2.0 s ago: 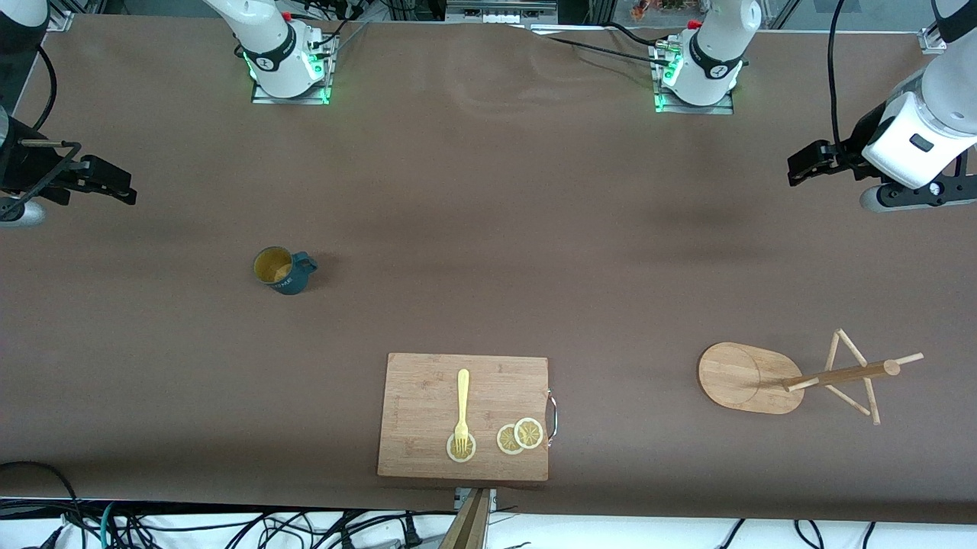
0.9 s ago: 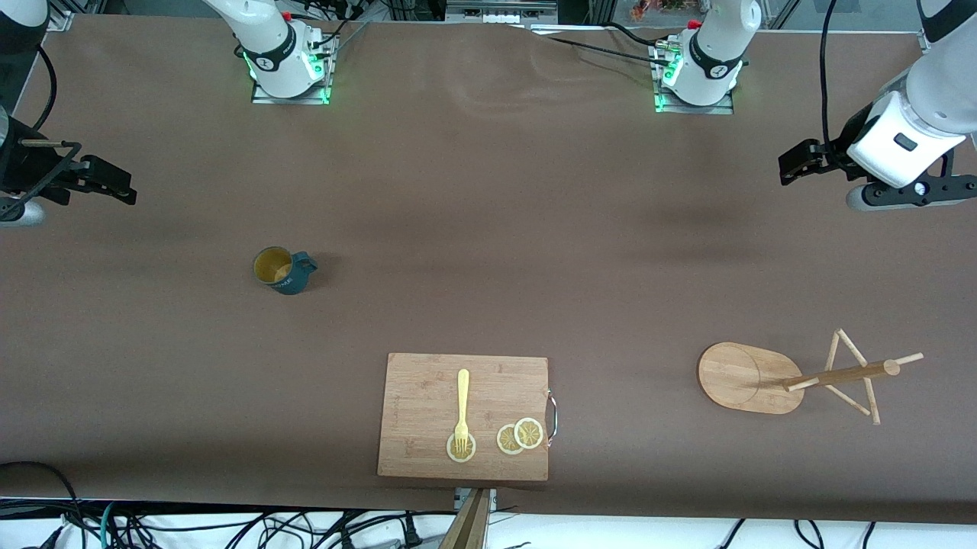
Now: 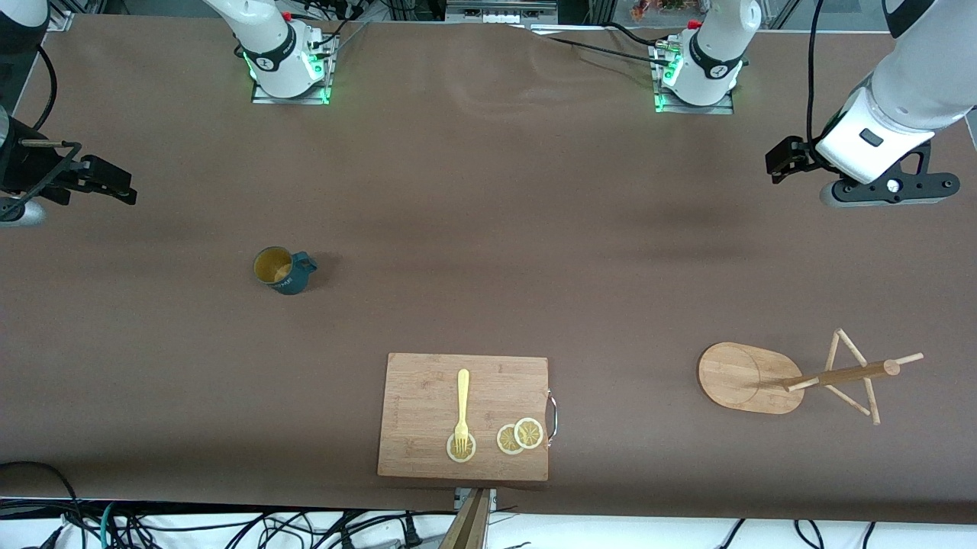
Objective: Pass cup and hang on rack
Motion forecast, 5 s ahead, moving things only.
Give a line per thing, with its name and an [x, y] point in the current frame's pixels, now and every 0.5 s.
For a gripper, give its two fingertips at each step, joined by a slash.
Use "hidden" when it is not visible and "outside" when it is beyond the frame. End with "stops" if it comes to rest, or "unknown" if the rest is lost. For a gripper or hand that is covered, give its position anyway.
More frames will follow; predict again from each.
teal cup with yellow interior: [284, 271] [284, 271] [284, 271] [284, 271] [284, 271] [284, 271] [285, 271] [331, 268] [431, 261] [529, 255] [559, 250]
robot's left gripper: [778, 176]/[842, 172] [833, 180]/[899, 171] [834, 184]/[900, 175] [843, 181]/[909, 172] [839, 185]/[905, 175] [837, 185]/[902, 176] [843, 186]/[909, 175] [838, 186]/[903, 176] [835, 185]/[900, 176] [827, 189]/[891, 181] [823, 194]/[886, 186]
robot's right gripper: [70, 199]/[131, 199] [70, 199]/[131, 199] [109, 203]/[166, 200] [172, 241]/[222, 237] [215, 268]/[258, 265] [232, 265]/[269, 262] [250, 267]/[256, 266] [276, 271]/[278, 271] [385, 258]/[388, 258] [505, 242]/[507, 243] [539, 237]/[540, 238]

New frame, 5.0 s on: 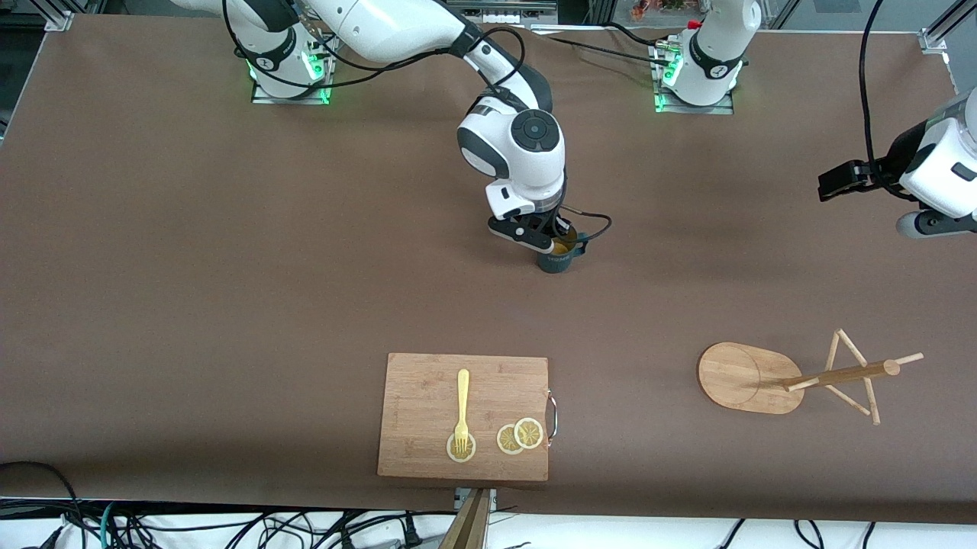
robot's left gripper: [823, 194]/[886, 186] [823, 199]/[885, 190] [823, 196]/[885, 187] [760, 191]/[820, 191] [722, 194]/[776, 198] [703, 209]/[756, 215] [673, 254]/[720, 262] [620, 264]/[657, 286] [601, 243]/[627, 275] [614, 237]/[630, 274] [604, 231]/[613, 270]
robot's right gripper: [538, 237]/[540, 238] [524, 234]/[550, 243] [437, 226]/[485, 241] [278, 228]/[334, 238] [157, 245]/[214, 242] [86, 222]/[143, 215] [54, 181]/[112, 176] [56, 170]/[114, 164] [54, 170]/[113, 164] [49, 169]/[108, 164] [45, 169]/[104, 165]

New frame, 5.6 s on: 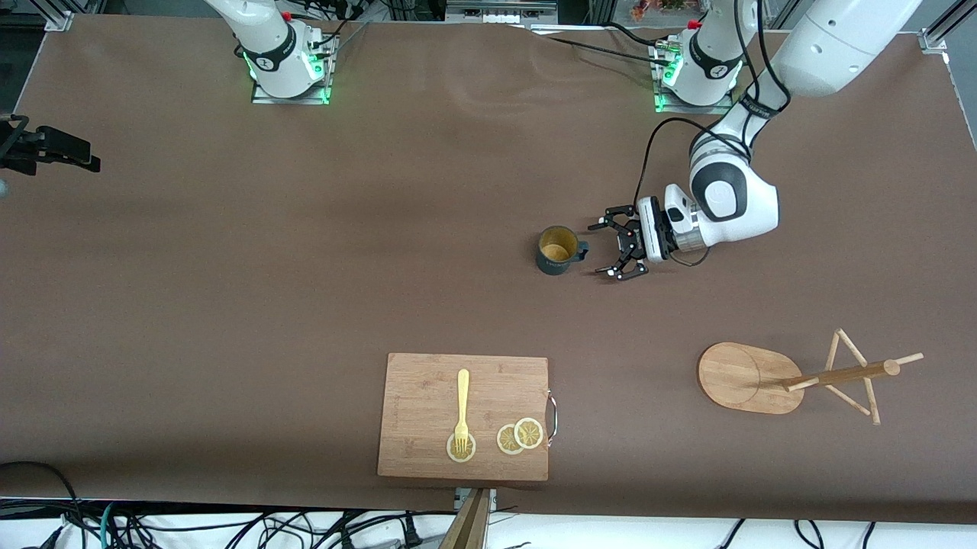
teal cup with yellow interior: [559, 250] [559, 250] [559, 250] [557, 253] [570, 260] [602, 261] [672, 241] [737, 240] [790, 252] [812, 279] [822, 298]
robot's left gripper: [590, 232]/[597, 271] [581, 234]/[587, 273] [570, 237]/[574, 265] [571, 250]/[572, 258] [583, 256]/[585, 264] [613, 253]/[614, 263] [682, 230]/[681, 239] [756, 216]/[752, 225] [799, 230]/[792, 236] [830, 258]/[821, 261] [846, 276]/[836, 278]
robot's right gripper: [37, 169]/[96, 166] [37, 169]/[96, 166] [31, 167]/[90, 166] [37, 169]/[95, 166] [41, 170]/[100, 167] [45, 178]/[103, 174] [46, 180]/[103, 177] [46, 191]/[103, 188] [43, 199]/[101, 196] [39, 206]/[98, 204] [39, 207]/[98, 205]

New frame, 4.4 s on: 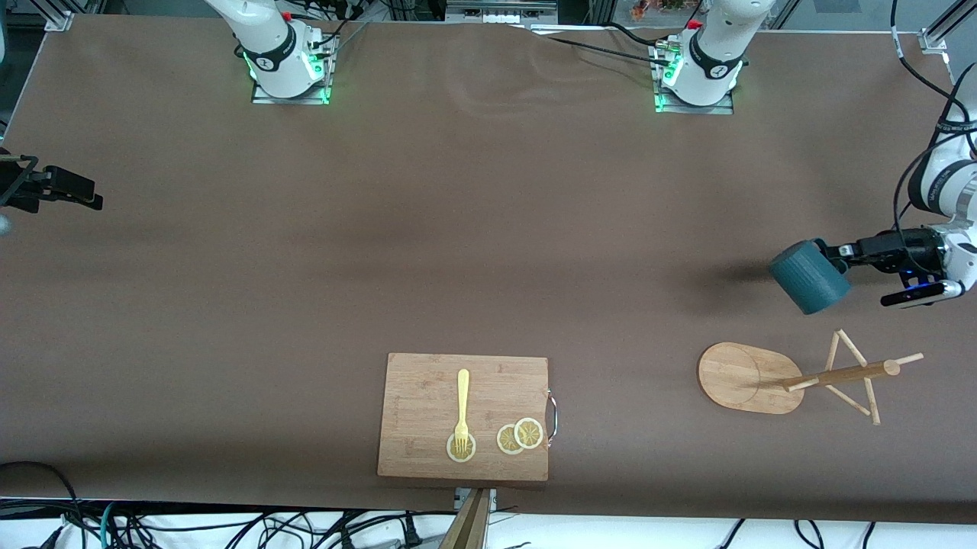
teal cup with yellow interior: [811, 276] [821, 294] [831, 313] [840, 328] [832, 340] stops
robot's left gripper: [824, 254]/[816, 257] [844, 273]/[834, 275] [850, 291]/[839, 293] [856, 304]/[845, 305] [848, 316]/[837, 316] [848, 319]/[835, 319] [886, 324]/[845, 322] [927, 306]/[885, 307] outside/[960, 259] outside [935, 176]/outside

